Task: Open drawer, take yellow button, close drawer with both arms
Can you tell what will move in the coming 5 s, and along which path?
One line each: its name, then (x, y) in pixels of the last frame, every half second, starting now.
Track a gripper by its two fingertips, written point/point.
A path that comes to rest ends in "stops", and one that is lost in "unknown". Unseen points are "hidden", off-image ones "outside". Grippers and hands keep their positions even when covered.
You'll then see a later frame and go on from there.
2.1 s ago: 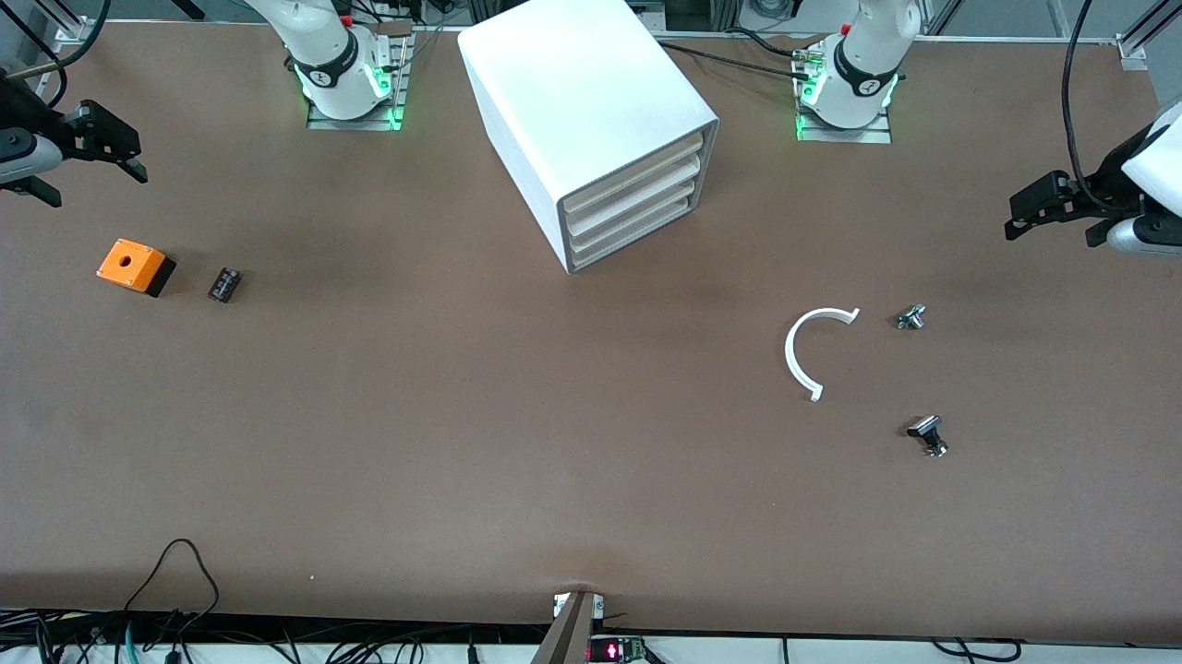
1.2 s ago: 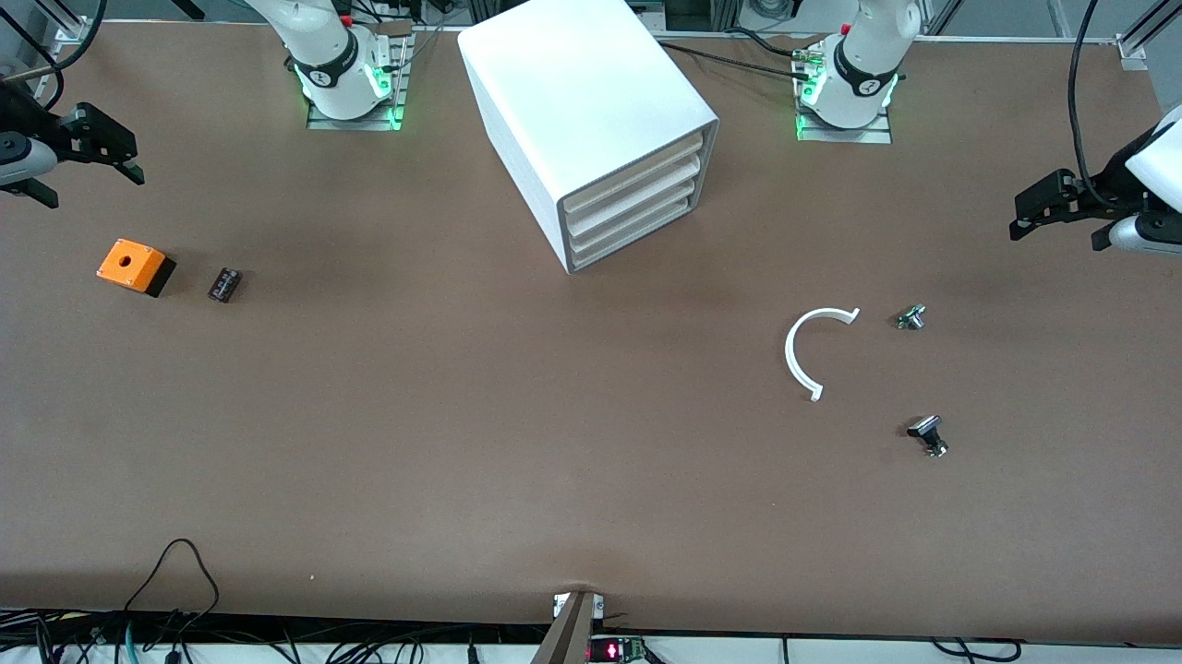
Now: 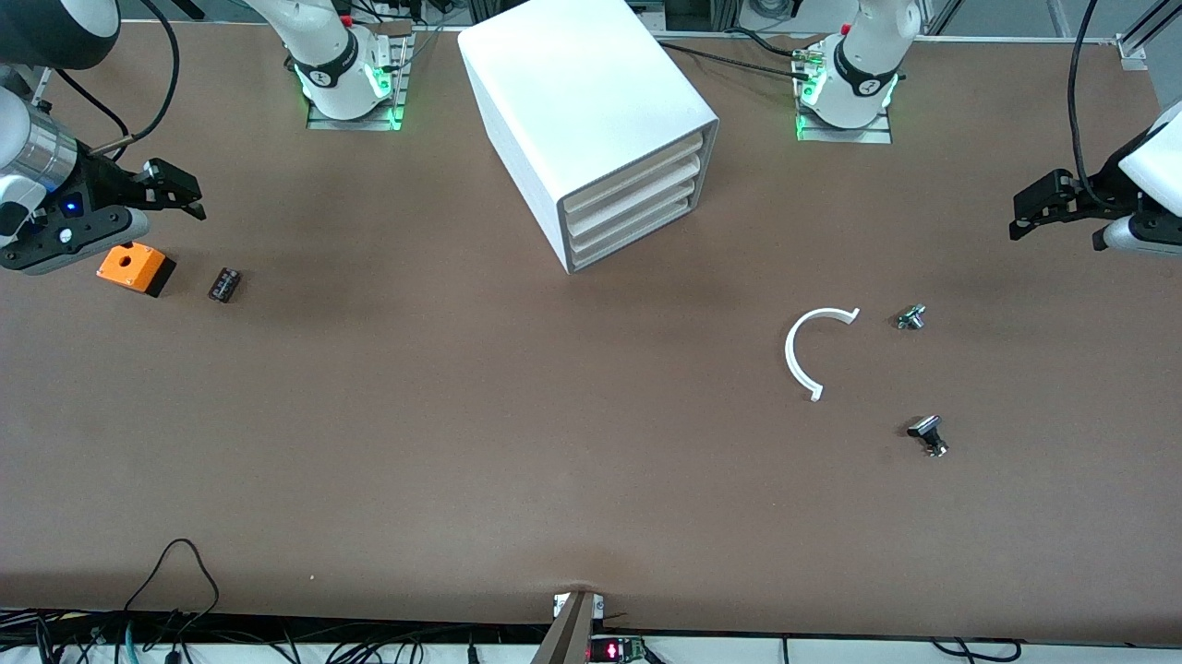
robot's left gripper: (1013, 234)/(1090, 244) (1004, 233)/(1082, 245) (994, 245)/(1068, 257) (942, 242)/(1007, 259) (807, 216)/(850, 239) (714, 187)/(750, 210) (680, 176)/(712, 194) (661, 169)/(689, 185) (651, 156)/(676, 170) (642, 156)/(662, 166) (646, 158)/(655, 163)
robot's right gripper: (132, 240)/(199, 215) (145, 241)/(211, 214) (249, 232)/(308, 193) (280, 227)/(337, 185) (280, 227)/(337, 185) (267, 229)/(324, 188) (212, 189)/(279, 143) (222, 220)/(285, 172) (241, 293)/(304, 248) (279, 292)/(339, 246) (301, 288)/(352, 235)

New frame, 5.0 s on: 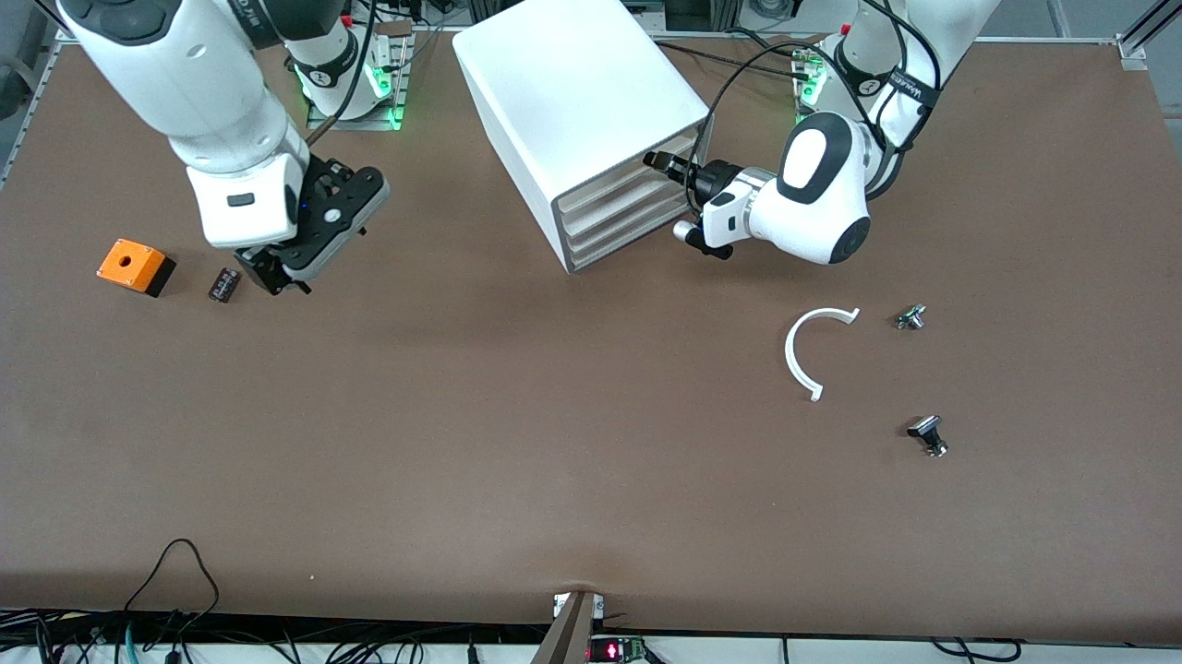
white drawer: (593, 105) (593, 105) (616, 142) (633, 168) (647, 187) (654, 199) stops
yellow push button with black body: hidden hidden (628, 183) (643, 207) (658, 227) (667, 240) stops
robot's left gripper: (646, 158)/(655, 163) (652, 162)/(661, 167) (673, 190)/(682, 194) (692, 222)/(700, 225) (705, 237)/(714, 241) (728, 257)/(752, 264) (835, 257)/(884, 270) (940, 266)/(1004, 275) (964, 257)/(1029, 256) (987, 236)/(1058, 232) (998, 237)/(1068, 231)
robot's right gripper: (303, 288)/(354, 235) (370, 265)/(407, 208) (389, 280)/(418, 221) (458, 290)/(469, 231) (532, 290)/(523, 233) (589, 257)/(566, 204) (635, 228)/(605, 181) (654, 238)/(624, 193) (659, 267)/(629, 224) (669, 265)/(639, 224) (663, 264)/(643, 236)

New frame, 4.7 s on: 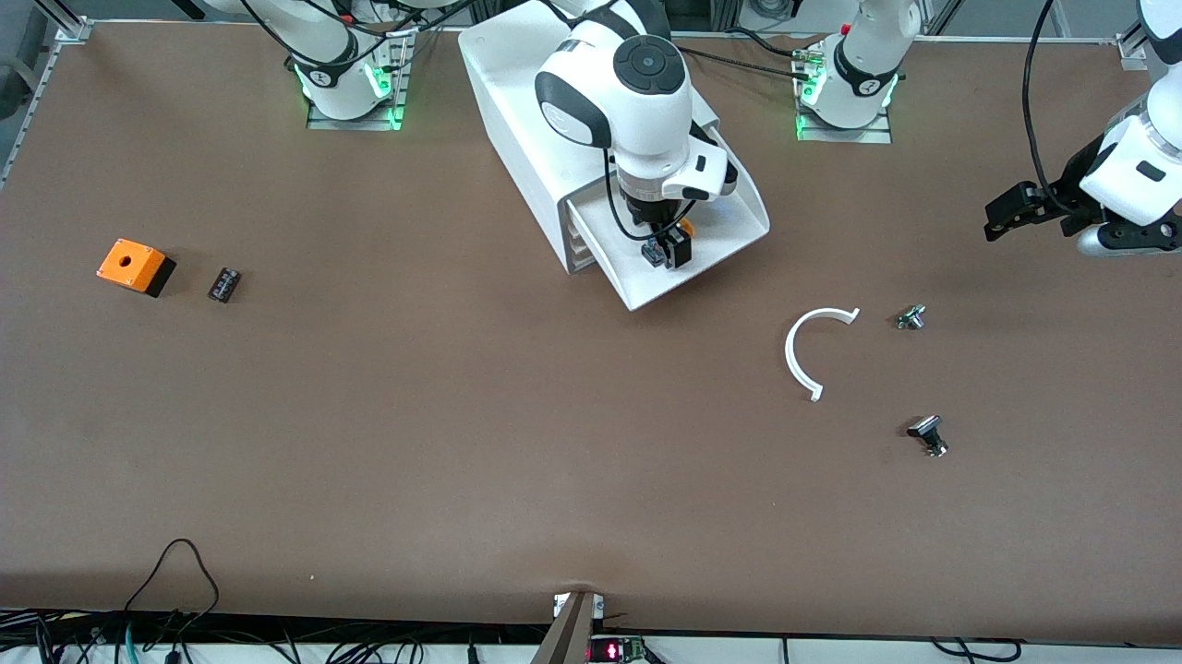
white drawer: (654, 199) (654, 199) (654, 199) (654, 199) (654, 199) (654, 199) (654, 199) (654, 199) (654, 199) (646, 187) (616, 143)
yellow push button with black body: (667, 240) (671, 236) (675, 231) (666, 237) (607, 277) (458, 370) (381, 361) (314, 347) (286, 329) (285, 324) (262, 313)
robot's left gripper: (989, 235)/(1059, 231) (1003, 237)/(1073, 231) (1024, 237)/(1095, 229) (1020, 241)/(1090, 234) (1006, 239)/(1077, 234) (987, 235)/(1058, 230) (908, 264)/(971, 253) (810, 300)/(866, 285) (735, 307)/(786, 290) (676, 291)/(724, 276) (645, 243)/(694, 227)
robot's right gripper: (669, 265)/(640, 225) (663, 261)/(645, 238) (664, 256)/(650, 238) (674, 243)/(661, 224) (581, 315)/(580, 290) (438, 375)/(456, 354) (370, 355)/(395, 343) (292, 328)/(317, 321) (272, 305)/(295, 302) (283, 310)/(304, 307) (251, 302)/(272, 300)

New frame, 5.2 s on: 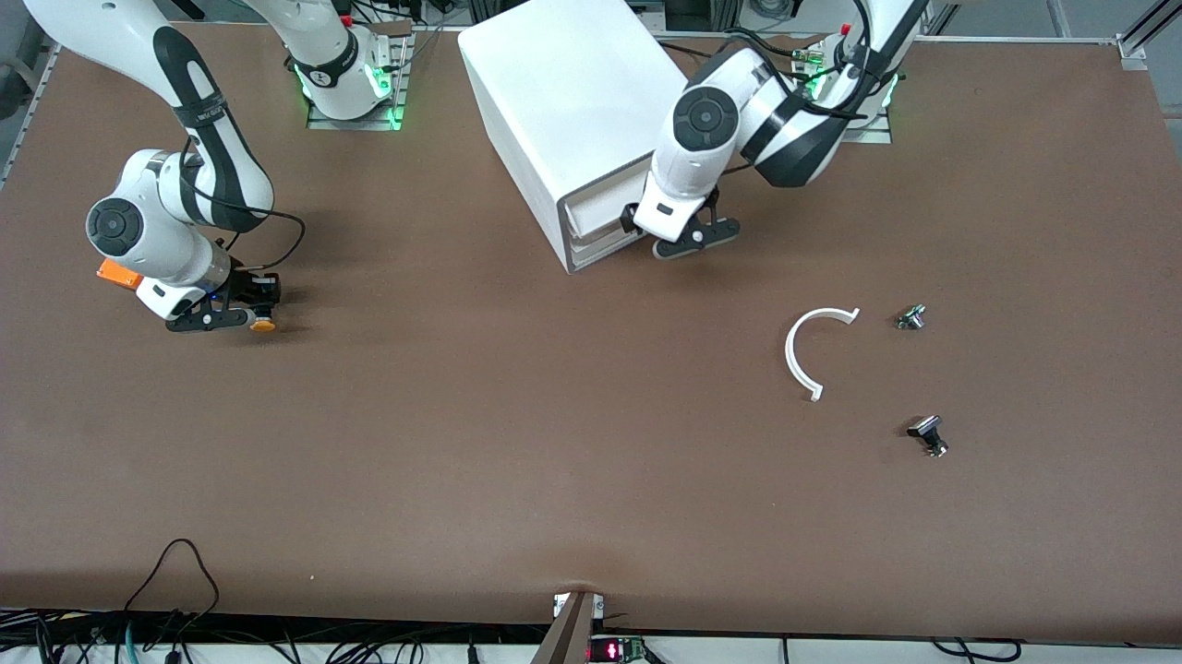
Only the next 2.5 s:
white drawer: (608, 129) (593, 106) stops
robot's left gripper: (638, 227)/(686, 212) (622, 204)/(671, 188) (694, 257)/(746, 243) (855, 268)/(917, 262) (949, 238)/(1020, 234) (959, 239)/(1030, 235)
robot's right gripper: (252, 300)/(273, 298) (247, 300)/(282, 294) (212, 307)/(263, 294) (175, 309)/(234, 290) (86, 286)/(160, 265) (6, 252)/(92, 235)

